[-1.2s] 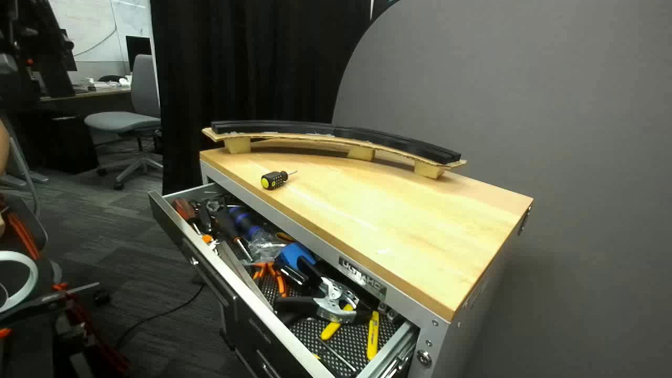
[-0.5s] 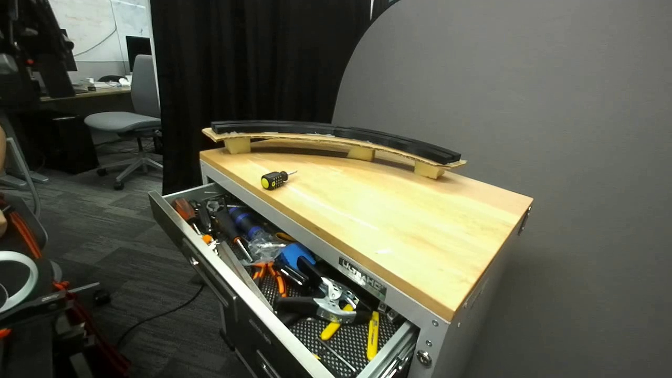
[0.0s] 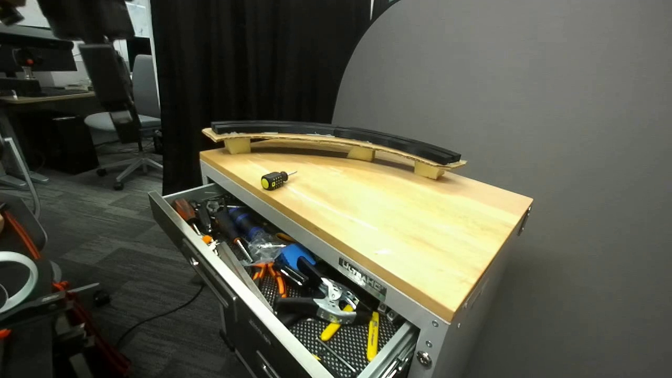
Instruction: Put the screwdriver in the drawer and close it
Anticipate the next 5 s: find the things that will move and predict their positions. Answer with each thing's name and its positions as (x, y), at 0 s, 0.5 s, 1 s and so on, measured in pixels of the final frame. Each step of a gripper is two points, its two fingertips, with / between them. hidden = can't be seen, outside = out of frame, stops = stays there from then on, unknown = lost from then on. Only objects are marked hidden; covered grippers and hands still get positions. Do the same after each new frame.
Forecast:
stubby black and yellow screwdriver: (276, 180) (276, 180) (279, 180) (287, 180) (294, 180) (291, 181) (284, 184) (278, 187) (258, 203) (238, 221) (221, 238)
gripper: (134, 142)/(135, 131) (220, 156)/(203, 145) (276, 174)/(256, 166) (306, 168)/(286, 163) (316, 173)/(295, 170) (314, 189)/(296, 185) (299, 192)/(292, 188) (290, 197)/(283, 194) (218, 233)/(213, 229) (206, 227)/(203, 221) (212, 222)/(209, 213)

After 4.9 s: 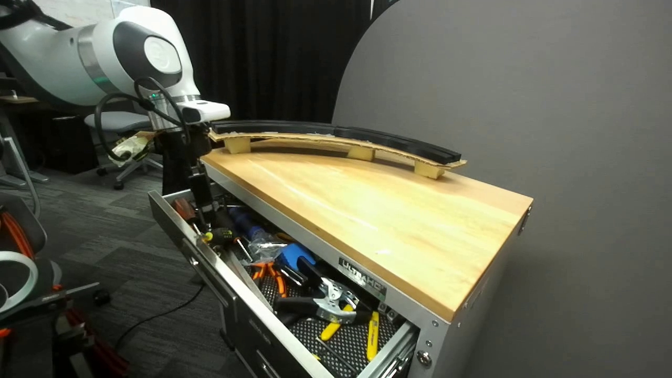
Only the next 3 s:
stubby black and yellow screwdriver: (220, 236) (226, 247) (227, 246) (236, 242) (264, 231) hidden hidden
black metal tool drawer: (281, 289) (281, 289) (284, 287) (295, 280) (315, 269) (320, 266) (326, 262)
gripper: (212, 221)/(210, 213) (193, 239)/(189, 224) (163, 264)/(159, 253) (186, 253)/(186, 252) (225, 238)/(225, 238) (241, 234)/(240, 234) (233, 240)/(226, 236)

